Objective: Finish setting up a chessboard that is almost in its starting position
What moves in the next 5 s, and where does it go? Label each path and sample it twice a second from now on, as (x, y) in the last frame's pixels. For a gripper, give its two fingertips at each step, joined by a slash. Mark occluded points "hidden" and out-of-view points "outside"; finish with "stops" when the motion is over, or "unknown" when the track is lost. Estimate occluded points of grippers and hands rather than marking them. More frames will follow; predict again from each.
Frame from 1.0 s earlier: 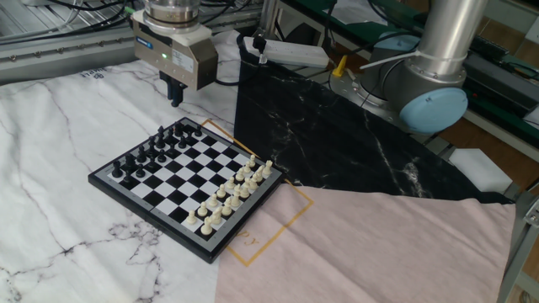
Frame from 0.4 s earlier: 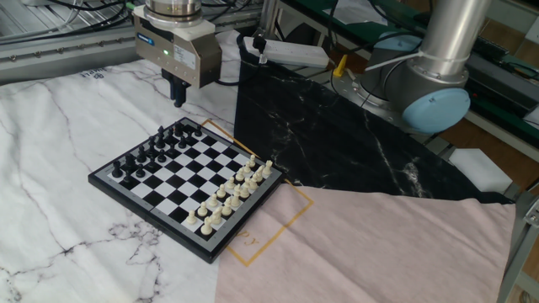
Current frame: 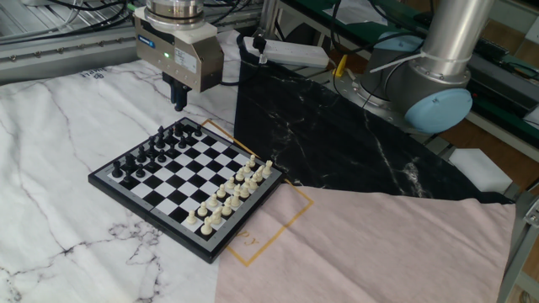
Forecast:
black chess rook: (179, 104) (180, 109) (181, 114) (183, 116) (186, 120) stops
gripper: (179, 99)/(177, 97) (180, 104)/(177, 102) (182, 107)/(179, 106) (184, 110)/(181, 108) (186, 113)/(183, 111) (187, 115)/(184, 113) (187, 117)/(184, 115) stops

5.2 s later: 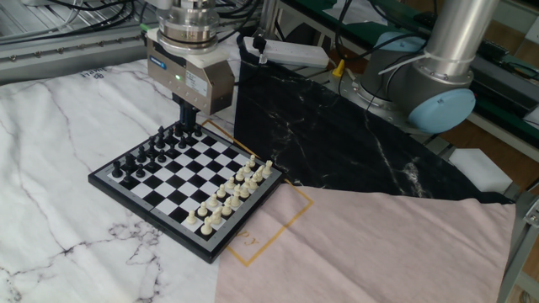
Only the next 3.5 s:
gripper: (188, 119)/(185, 117) (192, 122)/(184, 116) (193, 121)/(184, 115) (193, 118)/(185, 112) (196, 112)/(188, 107) (193, 89)/(190, 88) (163, 82)/(160, 80) (124, 94)/(120, 92)

